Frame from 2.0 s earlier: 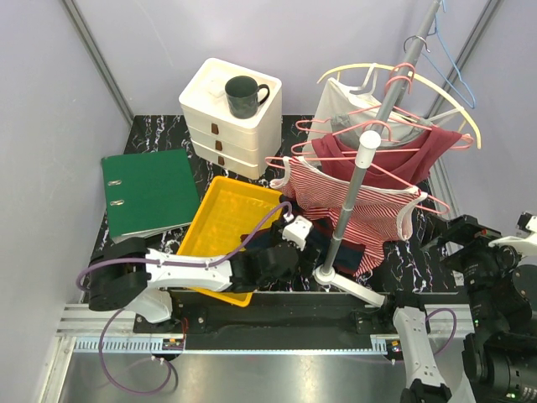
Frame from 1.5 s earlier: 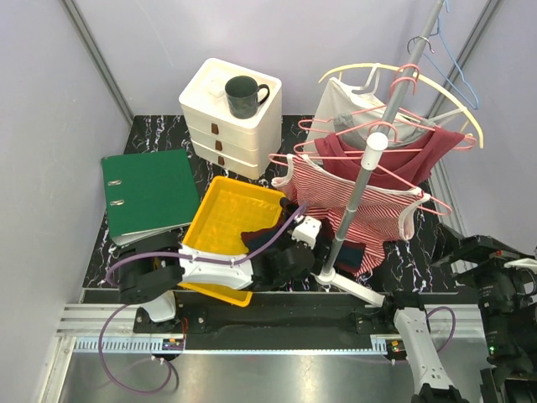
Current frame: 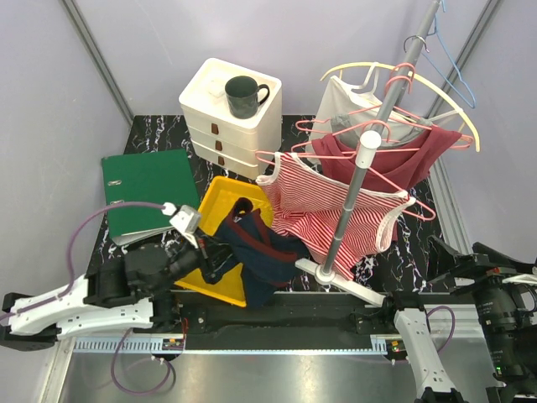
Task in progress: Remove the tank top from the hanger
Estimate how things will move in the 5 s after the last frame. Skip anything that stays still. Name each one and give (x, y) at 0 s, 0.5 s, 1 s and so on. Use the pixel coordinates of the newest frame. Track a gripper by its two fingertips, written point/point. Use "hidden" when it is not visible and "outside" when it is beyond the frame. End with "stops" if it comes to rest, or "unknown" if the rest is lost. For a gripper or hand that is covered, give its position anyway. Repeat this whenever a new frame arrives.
navy tank top with maroon trim: (254, 249) (204, 206) (230, 237) (231, 245) stops
red and white striped tank top: (331, 213) (333, 216) (332, 215) (333, 216) (332, 215) (332, 215) (332, 214) (329, 211) (327, 206) (322, 201) (316, 195)
pink wire hanger: (350, 171) (352, 172) (354, 171) (354, 171) (354, 171) (354, 171) (354, 171) (355, 167) (351, 161) (341, 151) (334, 136)
robot's left gripper: (237, 243)/(237, 244) (186, 202)/(187, 202) (208, 219)/(208, 219) (219, 238)/(222, 238) (218, 232)/(234, 232) (226, 221)/(239, 227) (229, 222)/(240, 232) (229, 222)/(240, 234) (228, 221)/(239, 233) (228, 214)/(239, 227) (231, 188)/(242, 201)
robot's right gripper: (433, 235)/(475, 241) (423, 233)/(463, 237) (425, 223)/(467, 227) (418, 219)/(458, 221) (407, 232)/(446, 229) (399, 227)/(438, 223) (385, 202)/(403, 193) (382, 204)/(390, 199) (382, 194)/(382, 194) (370, 173)/(370, 173) (367, 161)/(367, 161)

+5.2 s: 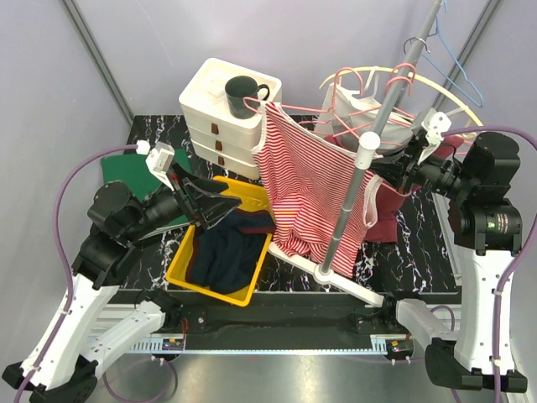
red and white striped tank top: (314, 193) (317, 204) (317, 206) (317, 210) (313, 209) (311, 208) (311, 209) (310, 209) (305, 204) stops
pink wire hanger: (331, 131) (328, 151) (327, 157) (329, 162) (323, 169) (320, 172) stops
robot's left gripper: (229, 185)/(242, 197) (253, 159)/(269, 168) (264, 142)/(285, 144) (268, 136)/(290, 137) (274, 132)/(274, 132) (263, 131)/(263, 131) (259, 132)/(259, 132) (247, 151)/(247, 151) (204, 128)/(206, 127) (207, 145)/(224, 150) (239, 157)/(251, 166)
robot's right gripper: (366, 160)/(366, 160) (360, 181)/(360, 181) (360, 188)/(360, 188) (360, 193)/(360, 193) (361, 201)/(361, 201) (360, 204)/(360, 204) (359, 202)/(359, 202) (357, 202)/(357, 202) (360, 205)/(360, 205) stops

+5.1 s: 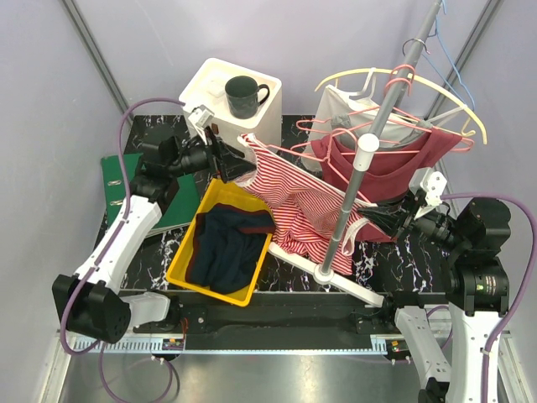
red and white striped tank top: (303, 203) (302, 203) (299, 203) (294, 200) (299, 206) (316, 220) (313, 227) stops
pink wire hanger: (319, 174) (319, 173) (322, 171) (327, 165) (329, 160) (326, 154) (324, 166) (322, 171) (319, 174) (301, 172) (275, 166)
robot's left gripper: (244, 154)/(255, 164) (248, 143)/(248, 143) (231, 152)/(231, 152) (223, 134)/(223, 134) (238, 165)/(239, 165) (229, 157)/(245, 167) (296, 141)/(316, 162) (306, 133)/(323, 148) (326, 140)/(333, 146) (321, 142)/(321, 142) (283, 129)/(283, 129)
robot's right gripper: (360, 206)/(360, 206) (361, 204)/(361, 204) (364, 200)/(364, 200) (362, 194)/(362, 194) (364, 192)/(364, 192) (356, 182)/(356, 182) (353, 196)/(353, 196) (351, 199)/(351, 199) (350, 198)/(350, 198) (349, 204)/(361, 186) (363, 199)/(390, 185)

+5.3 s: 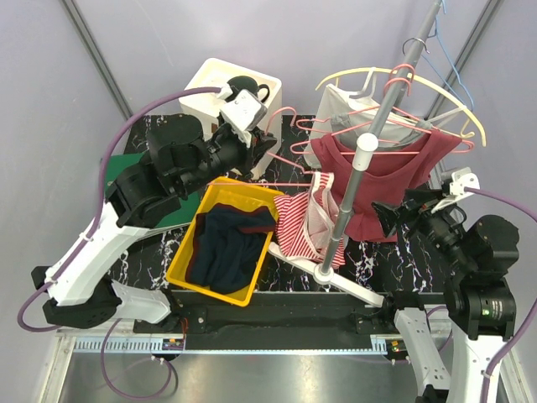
pink wire hanger: (258, 162) (239, 186) (170, 192) (87, 217) (203, 217) (257, 217) (286, 228) (267, 200) (281, 195) (270, 194) (290, 204)
robot's left gripper: (275, 137)/(275, 138) (259, 165)/(259, 165) (189, 144)/(190, 144) (73, 182)/(73, 183) (233, 174)/(233, 174) (246, 173)/(246, 173) (296, 180)/(296, 180) (268, 156)/(268, 156) (295, 161)/(295, 161) (273, 156)/(273, 156) (307, 172)/(307, 172)
robot's right gripper: (374, 201)/(404, 189) (373, 204)/(402, 190) (373, 215)/(402, 192) (395, 252)/(424, 214) (384, 275)/(405, 231) (371, 279)/(386, 241) (369, 289)/(379, 255) (367, 297)/(379, 255) (369, 267)/(383, 234) (367, 253)/(382, 222) (375, 235)/(381, 223)

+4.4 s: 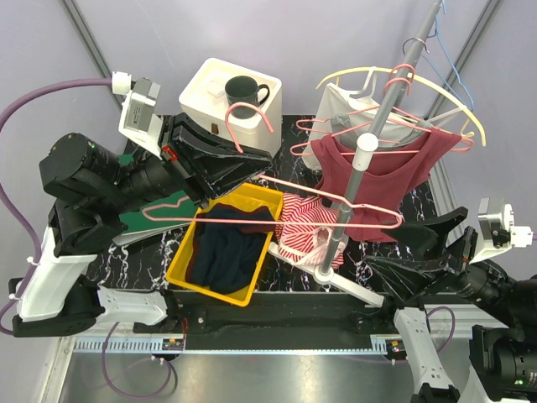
pink wire hanger: (266, 192) (289, 204) (291, 202) (320, 190) (488, 46) (514, 65) (491, 70) (494, 65) (471, 66) (451, 57) (457, 61)
robot's left gripper: (272, 156)/(272, 156) (302, 170)/(302, 170) (309, 171)/(309, 171) (259, 155)/(257, 193) (202, 167)/(201, 209) (245, 184)/(249, 220) (244, 193)/(247, 230) (245, 196)/(249, 232) (255, 200)/(259, 234) (259, 204)/(264, 237) (265, 208)/(270, 240)
robot's right gripper: (367, 253)/(382, 223) (374, 236)/(382, 222) (374, 236)/(374, 236) (409, 245)/(409, 245) (535, 90)/(535, 90) (527, 127)/(527, 127) (501, 115)/(501, 115) (521, 112)/(521, 112) (489, 125)/(489, 125) (467, 93)/(467, 93) (468, 120)/(468, 120)

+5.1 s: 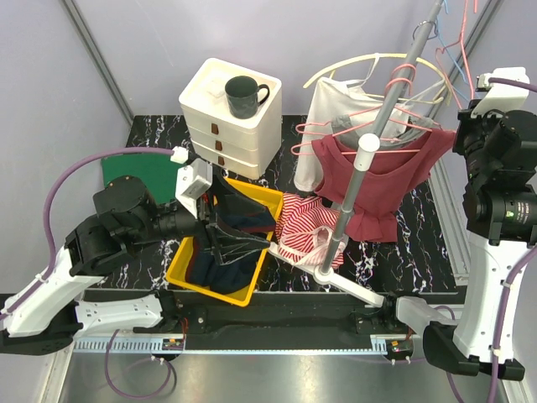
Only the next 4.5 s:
pink wire hanger: (459, 63) (442, 66) (416, 106) (446, 80) (465, 88) (460, 84) (433, 91) (423, 85) (422, 68) (430, 61)
robot's left gripper: (266, 209)/(272, 240) (269, 212)/(274, 243) (271, 214)/(275, 245) (272, 214)/(275, 246) (274, 217)/(278, 247) (277, 219)/(280, 249) (275, 220)/(278, 250) (271, 220)/(274, 251) (271, 218)/(277, 247) (274, 218)/(281, 246)
robot's right gripper: (471, 119)/(471, 119) (455, 134)/(455, 134) (444, 170)/(444, 170) (468, 140)/(468, 140) (481, 159)/(481, 159) (476, 140)/(476, 140) (451, 145)/(451, 145) (444, 142)/(444, 142) (439, 108)/(439, 108) (450, 105)/(450, 105)

